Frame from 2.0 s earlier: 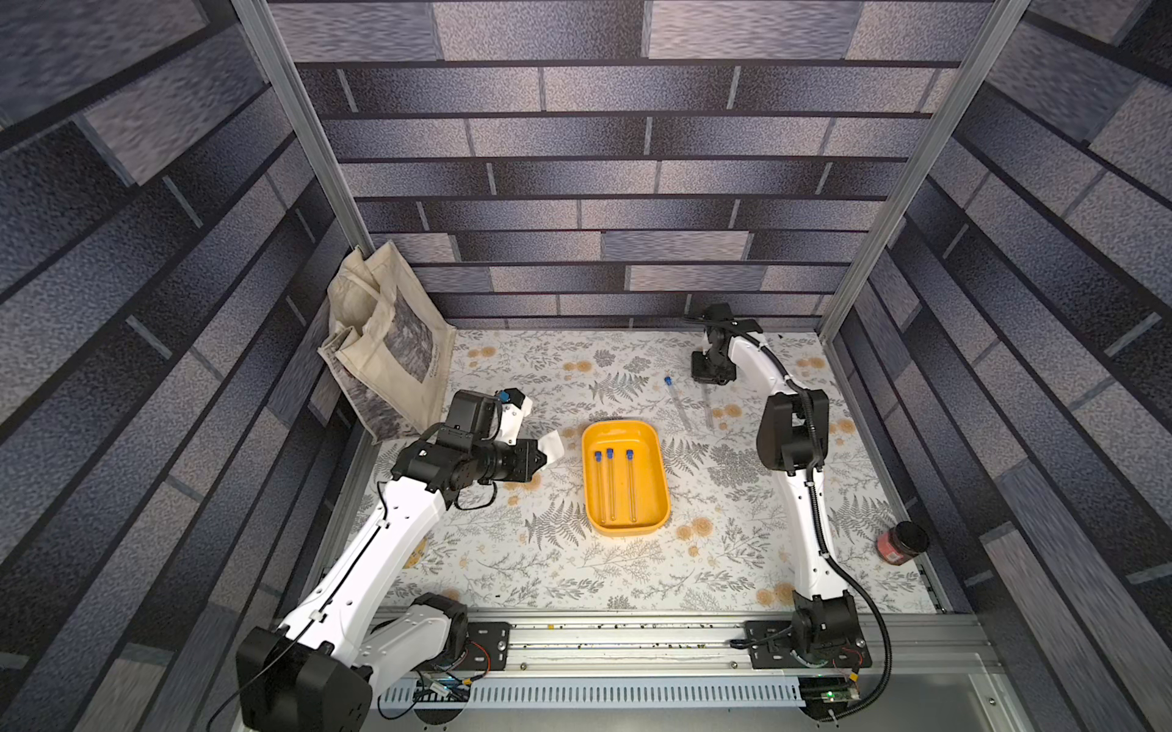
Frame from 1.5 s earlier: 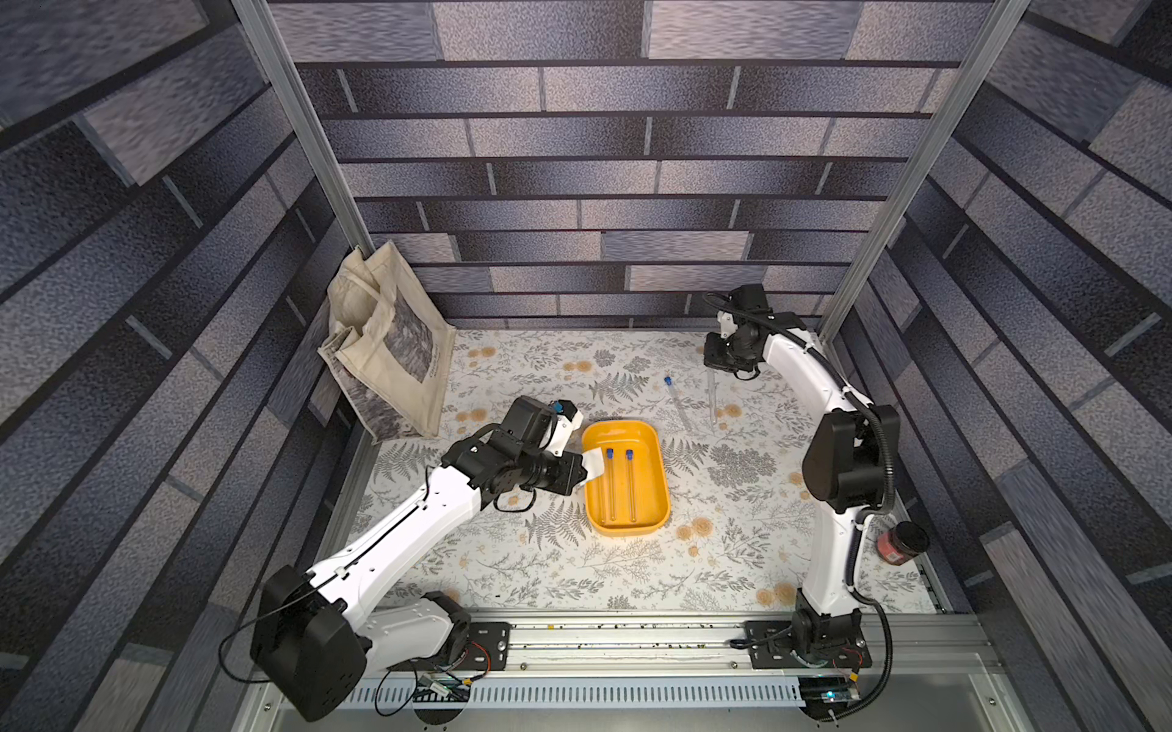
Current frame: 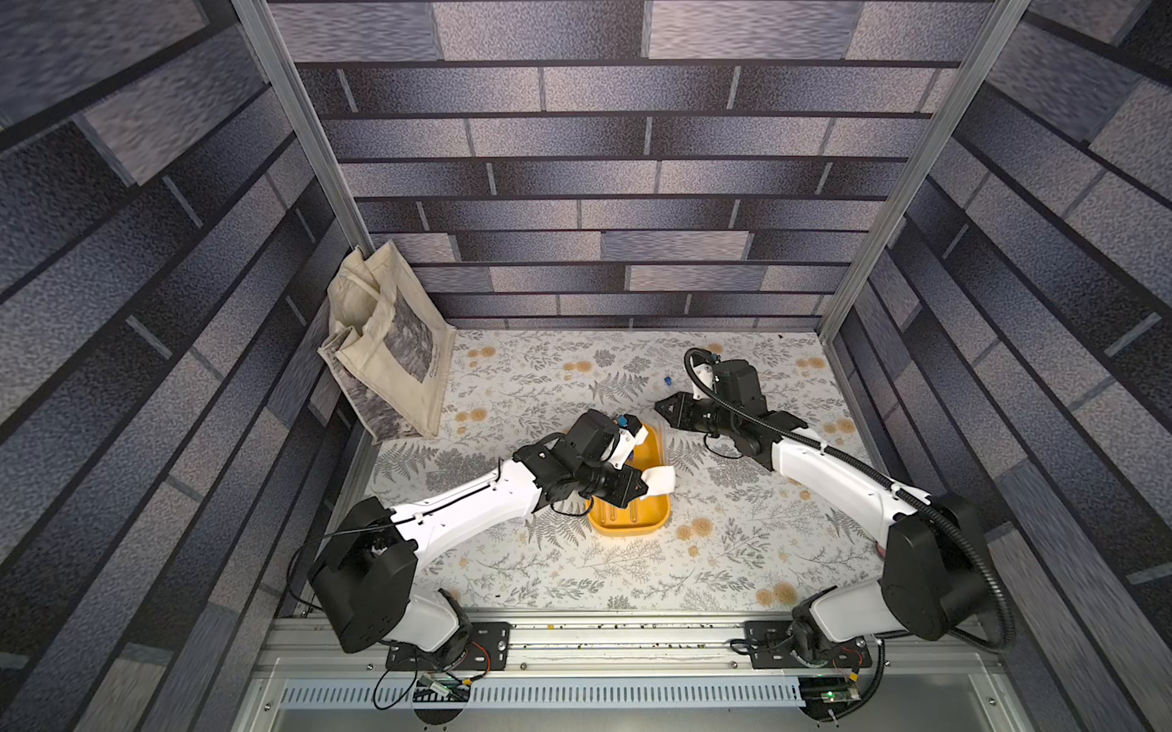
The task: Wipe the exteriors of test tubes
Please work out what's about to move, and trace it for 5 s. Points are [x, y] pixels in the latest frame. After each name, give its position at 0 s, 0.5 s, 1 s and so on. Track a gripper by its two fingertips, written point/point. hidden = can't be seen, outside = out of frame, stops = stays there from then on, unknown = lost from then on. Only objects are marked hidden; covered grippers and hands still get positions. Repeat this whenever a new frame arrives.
white wipe: [657, 481] [657, 472] [656, 463] [653, 467] [656, 449] [658, 453] [658, 471] [660, 463] [660, 455] [657, 472] [660, 443]
left gripper: [648, 489]/[645, 481] [648, 479]/[645, 471] [647, 469]/[645, 461] [643, 472]/[641, 465] [646, 455]/[645, 447] [650, 459]/[649, 452] [650, 477]/[650, 469] [652, 469]/[652, 461] [653, 460]/[652, 453] [649, 478]/[648, 470] [653, 450]/[652, 442]

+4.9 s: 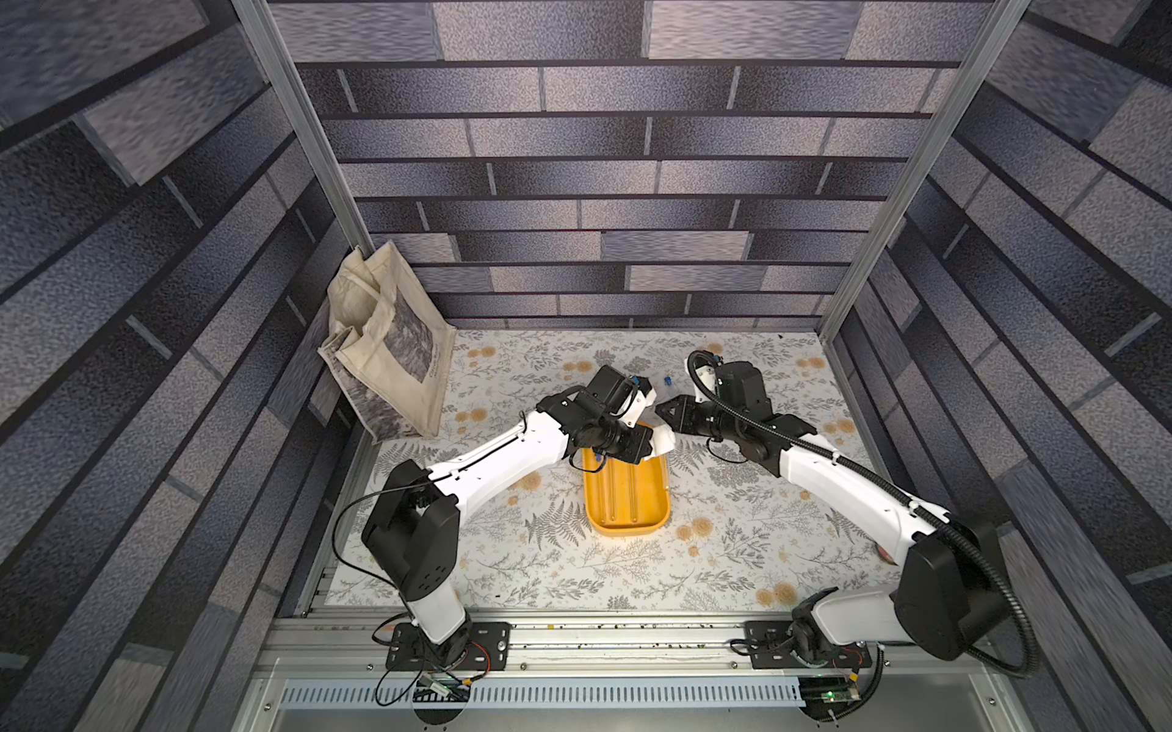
white wipe: [661, 441] [654, 450] [656, 455] [658, 461] [663, 465] [653, 457] [648, 454] [655, 479] [650, 492] [645, 462] [637, 437]
left gripper: [654, 448]/[652, 441] [652, 456]/[652, 448] [652, 462]/[651, 454] [652, 467]/[651, 460] [656, 474]/[652, 467] [651, 466]/[646, 460] [650, 464]/[644, 459] [660, 488]/[655, 482] [653, 503]/[648, 497] [648, 473]/[642, 467] [639, 448]/[634, 442]

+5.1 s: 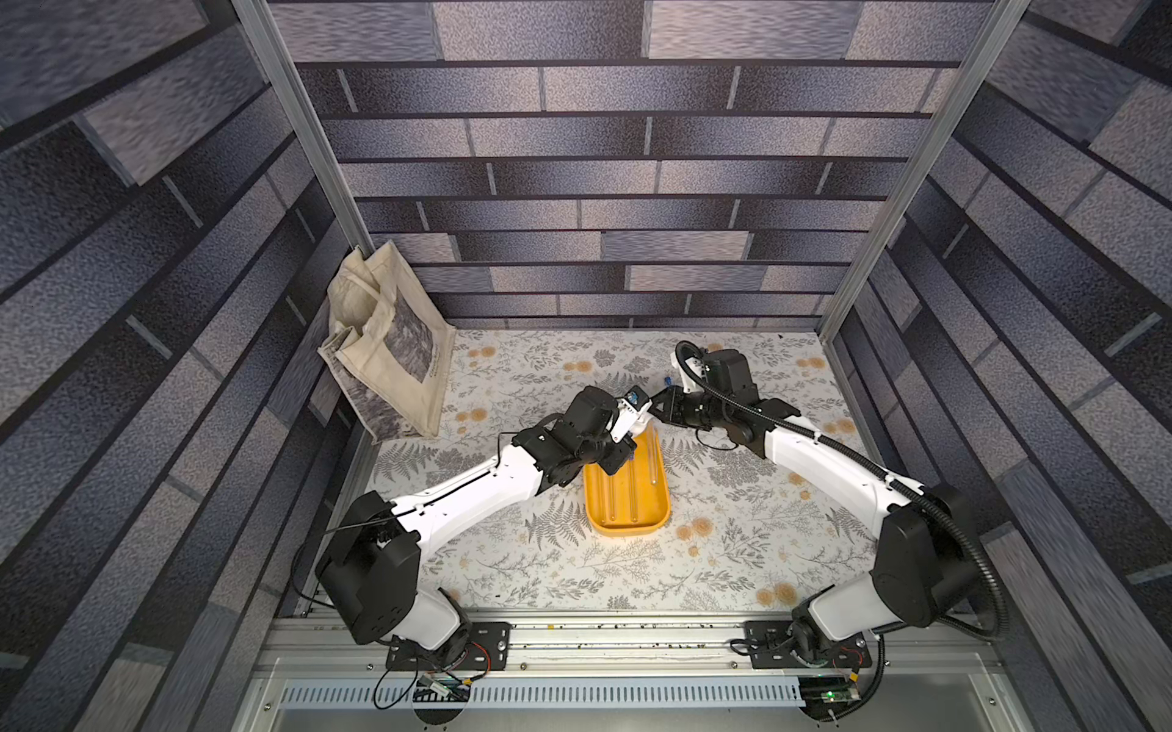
white wipe: [635, 432] [640, 452] [644, 472] [641, 462] [637, 434] [641, 430] [647, 468] [649, 500] [654, 481] [658, 455] [656, 445]
left gripper: [637, 443]/[632, 437] [640, 463]/[635, 457] [643, 483]/[637, 478] [641, 474]/[636, 469] [639, 444]/[633, 438] [645, 440]/[638, 435] [650, 480]/[643, 474] [648, 512]/[642, 505] [647, 491]/[642, 483] [648, 463]/[643, 455] [646, 453]/[642, 446]

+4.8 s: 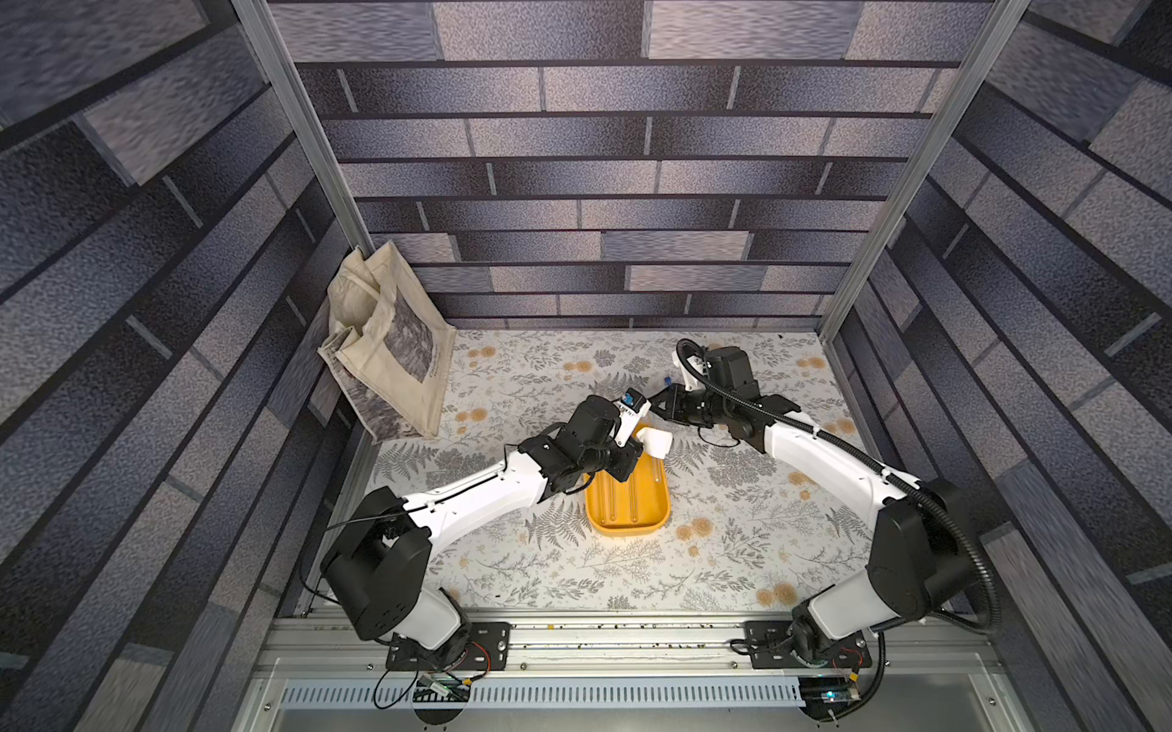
white wipe: [656, 443] [656, 448] [655, 447] [654, 433] [655, 431] [657, 439] [655, 453] [655, 440] [657, 446] [622, 453] [557, 426]
left gripper: [645, 450]/[641, 443] [647, 457]/[643, 451] [648, 456]/[644, 451] [646, 442]/[642, 437] [646, 439]/[642, 433] [649, 447]/[645, 440] [650, 460]/[646, 453] [650, 445]/[646, 439] [653, 450]/[648, 444] [618, 461]/[613, 455] [550, 441]/[546, 434]

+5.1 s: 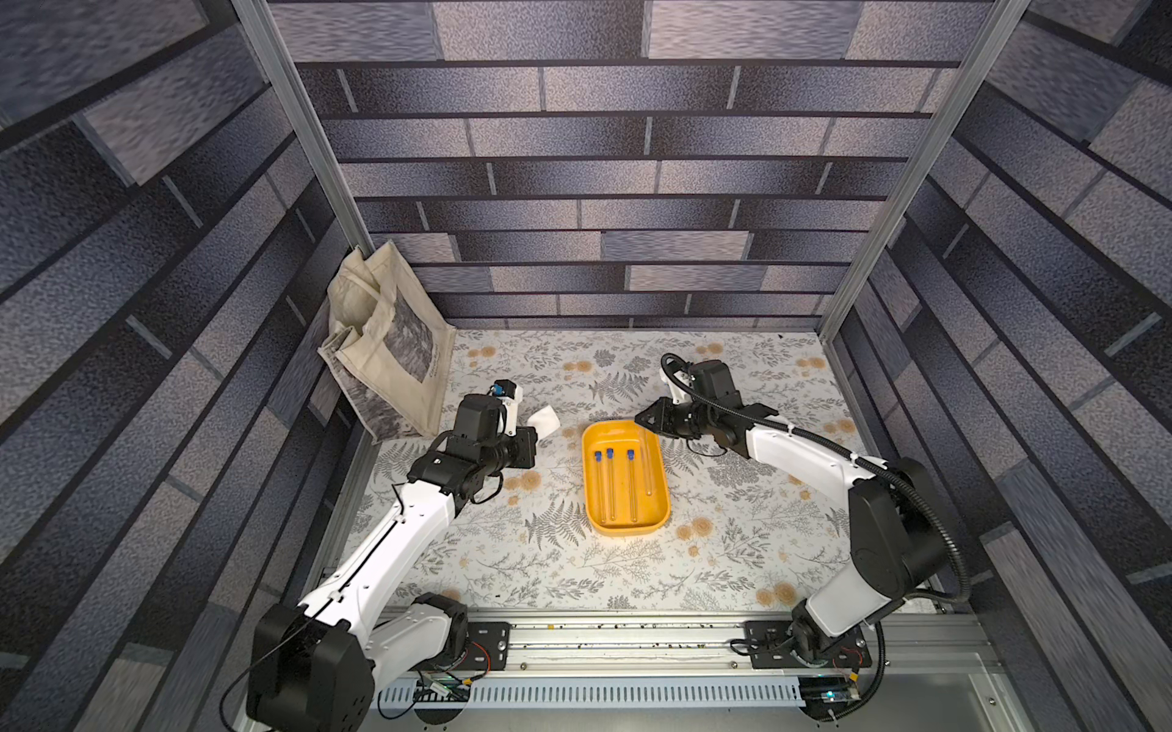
blue-capped clear test tube: [645, 459] [632, 479] [630, 487] stops
right gripper: [634, 417]/[637, 423] [623, 439]/[626, 445] [628, 454]/[634, 457] [617, 452]/[628, 459] [631, 446]/[648, 452] [644, 399]/[661, 403] [650, 368]/[667, 366] [652, 379]/[670, 377] [663, 381]/[676, 379] stops

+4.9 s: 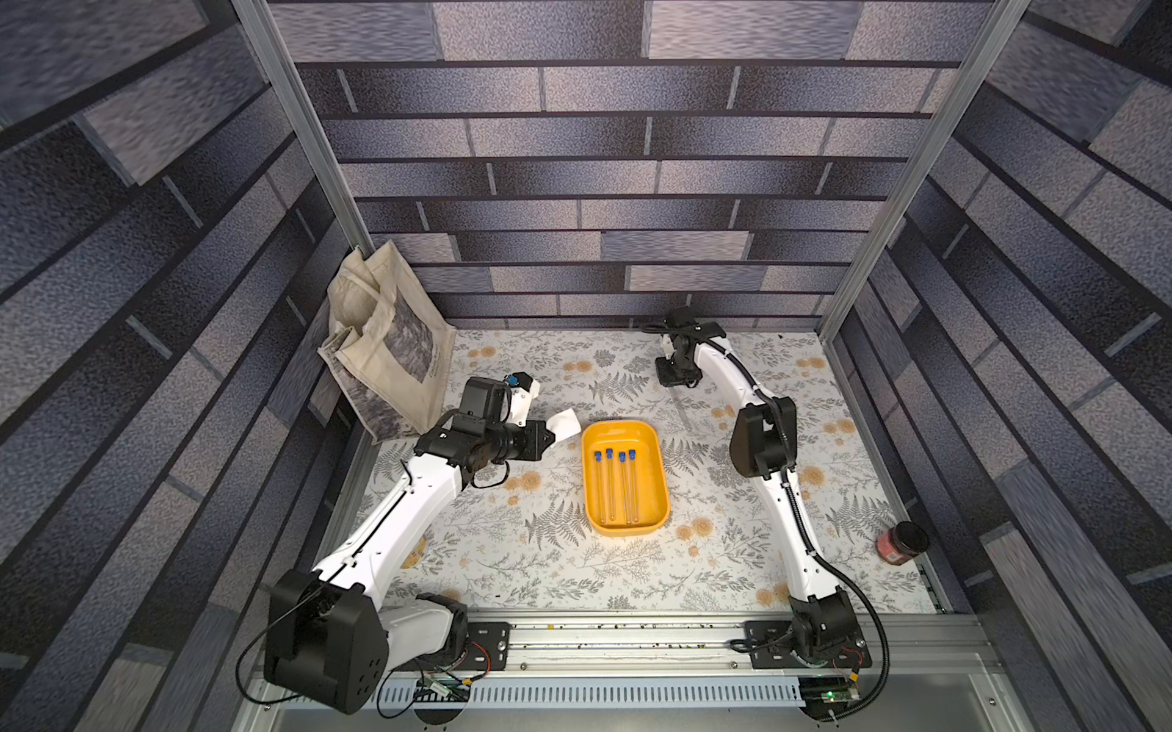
white wipe: [562, 426] [568, 428] [585, 431] [612, 438] [628, 446] [638, 456] [645, 437] [649, 425] [647, 432] [643, 451] [643, 463]
blue-capped clear test tube: [678, 404] [675, 403] [671, 397] [657, 395] [646, 412] [654, 428] [654, 437] stops
left gripper: [557, 441]/[551, 434] [561, 441]/[556, 434] [577, 443]/[571, 436] [602, 448]/[597, 441] [619, 455]/[614, 447] [628, 464]/[623, 456] [634, 444]/[630, 437] [638, 433]/[635, 425] [638, 440]/[634, 433] [633, 459]/[630, 451] [630, 468]/[626, 461]
right gripper: [663, 384]/[670, 382] [665, 382]/[673, 381] [664, 370]/[671, 372] [650, 360]/[655, 365] [638, 374]/[642, 379] [650, 389]/[652, 394] stops

